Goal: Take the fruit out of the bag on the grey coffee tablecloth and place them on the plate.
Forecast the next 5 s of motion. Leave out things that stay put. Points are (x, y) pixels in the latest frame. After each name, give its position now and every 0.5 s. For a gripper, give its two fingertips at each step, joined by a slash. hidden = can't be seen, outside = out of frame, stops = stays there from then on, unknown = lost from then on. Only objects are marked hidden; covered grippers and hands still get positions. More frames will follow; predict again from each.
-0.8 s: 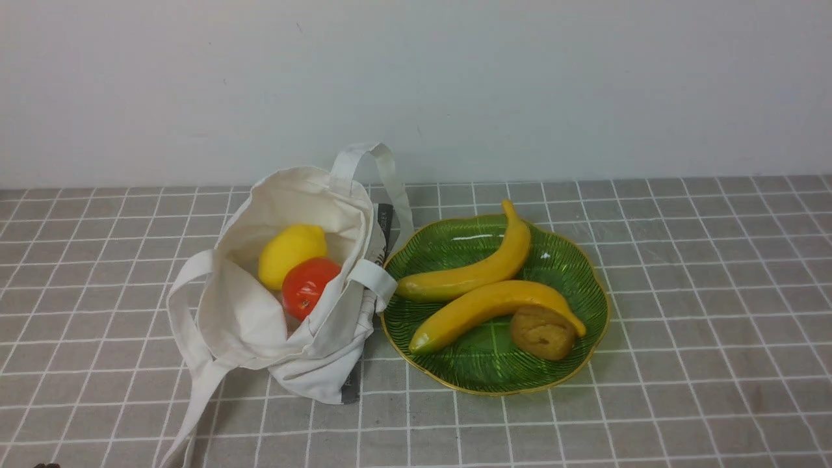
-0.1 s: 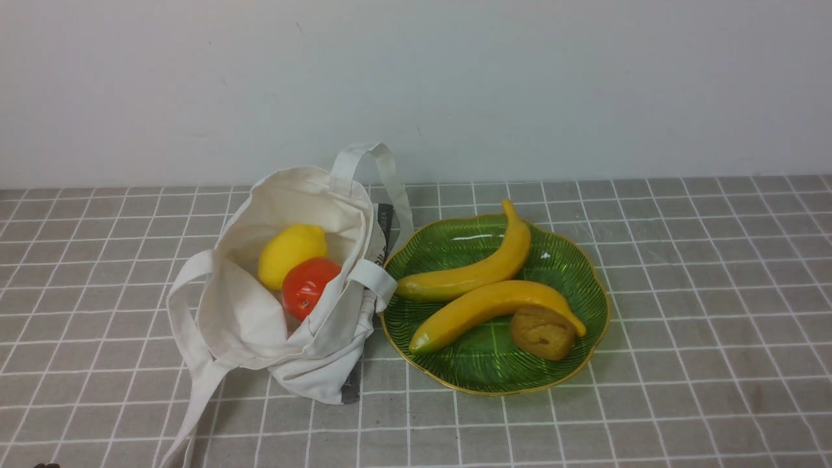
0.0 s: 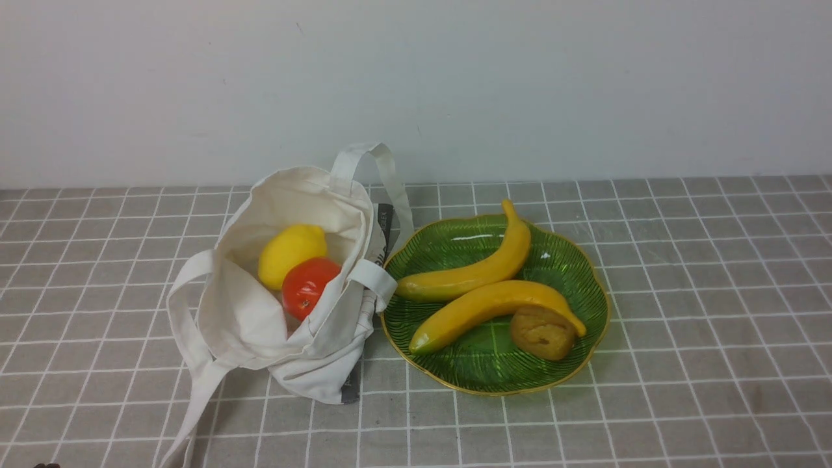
red tomato: (313, 289) (313, 289) (313, 289) (313, 289) (313, 289) (313, 289) (313, 289) (319, 292) (348, 298) (404, 307) (459, 317)
robot's left gripper: outside outside outside (105, 426)/(105, 426) outside (208, 346)/(227, 345) (264, 267)/(313, 262) (307, 284)/(349, 273) (280, 279)/(322, 278) (174, 160)/(232, 170) (407, 258)/(462, 273)

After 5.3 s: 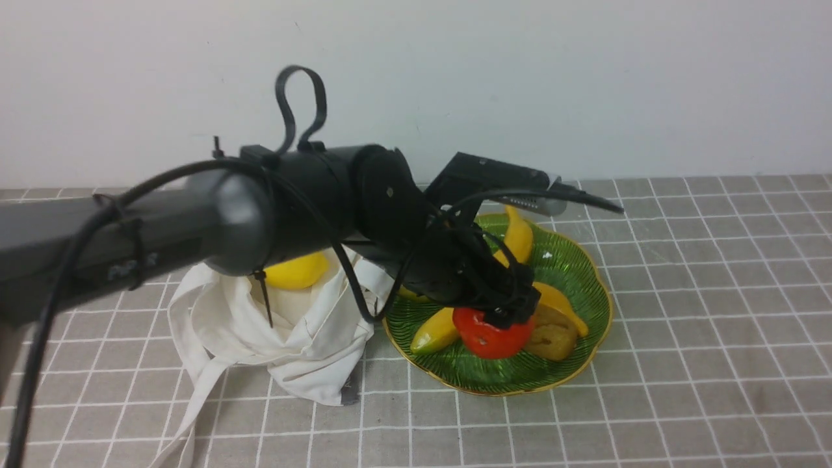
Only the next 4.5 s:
red tomato: (493, 322) (496, 345) (493, 344) stops
robot's left gripper: (475, 290)/(527, 310) (454, 279)/(513, 305) (405, 196)/(419, 205) (231, 268)/(231, 268) (249, 390)/(249, 390) (236, 430)/(236, 430) (100, 451)/(100, 451) outside stops

